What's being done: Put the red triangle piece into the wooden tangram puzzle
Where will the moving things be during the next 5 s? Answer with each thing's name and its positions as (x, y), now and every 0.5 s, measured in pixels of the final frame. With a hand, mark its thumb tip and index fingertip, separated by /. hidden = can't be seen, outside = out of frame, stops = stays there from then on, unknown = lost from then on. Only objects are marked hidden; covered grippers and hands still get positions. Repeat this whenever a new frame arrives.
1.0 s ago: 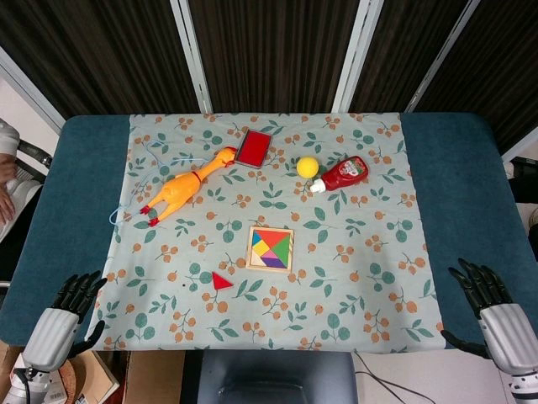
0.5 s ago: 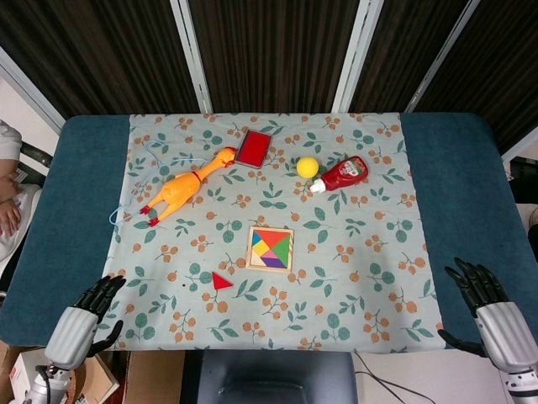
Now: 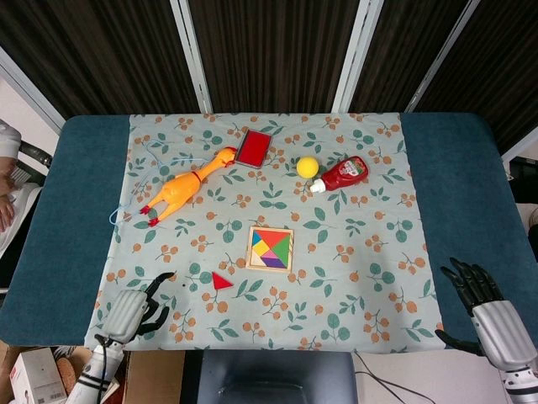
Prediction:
red triangle piece: (220, 281) (220, 281) (220, 281) (220, 280) (224, 273) (246, 264) (260, 263) stops
left hand: (167, 307)/(174, 274) (205, 295)/(210, 271) (219, 292)/(224, 270) (220, 287)/(223, 272) (224, 280)/(226, 264) (246, 272)/(249, 256) (259, 270)/(262, 254) (257, 268)/(261, 252) stops
right hand: (435, 331)/(441, 268) (440, 330)/(446, 267) (441, 331)/(448, 268) (443, 333)/(451, 268) (442, 332)/(450, 268) (445, 335)/(453, 270) (450, 338)/(458, 272) (451, 338)/(460, 272) (452, 338)/(461, 272) stops

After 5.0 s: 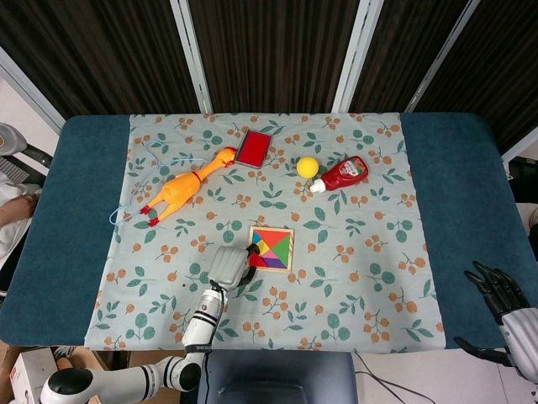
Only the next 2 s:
left hand: (255, 268)/(259, 252) (256, 268)/(260, 252) (255, 268)/(260, 252) (255, 268)/(261, 245) (244, 269)/(252, 245)

